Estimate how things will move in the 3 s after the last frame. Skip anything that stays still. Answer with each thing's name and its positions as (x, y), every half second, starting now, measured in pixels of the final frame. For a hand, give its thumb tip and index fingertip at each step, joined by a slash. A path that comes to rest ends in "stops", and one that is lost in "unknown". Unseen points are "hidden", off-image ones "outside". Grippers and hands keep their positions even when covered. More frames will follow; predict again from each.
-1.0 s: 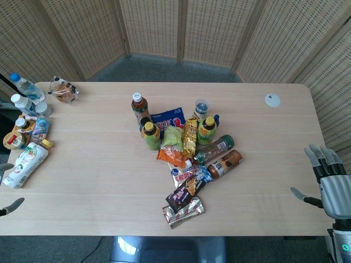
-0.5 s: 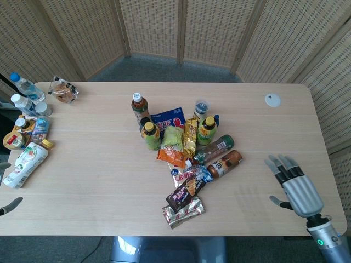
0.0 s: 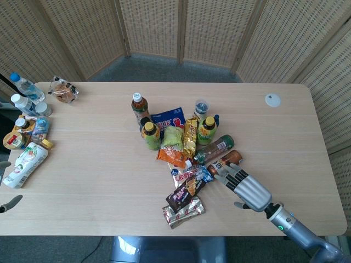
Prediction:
dark purple and blue biscuit packet: (190, 189) (190, 189) (192, 190) (203, 191) (205, 189) (195, 182) (182, 174)
silver foil snack packet: (184, 213) (184, 213) (186, 215) (195, 228) (196, 230) stops
brown coffee bottle: (225, 164) (225, 164) (226, 164) (230, 162) (234, 165) (238, 170) (241, 173)
left robot hand: (22, 196)/(11, 163) (28, 193)/(19, 162) (28, 190)/(18, 161) (28, 189)/(19, 160) (30, 191)/(21, 162) stops
right robot hand: (234, 203)/(214, 175) (212, 203)/(188, 184) (200, 201)/(179, 189) (203, 200)/(191, 194) (202, 197)/(192, 193) (192, 192)/(181, 187) (179, 185)/(167, 180)

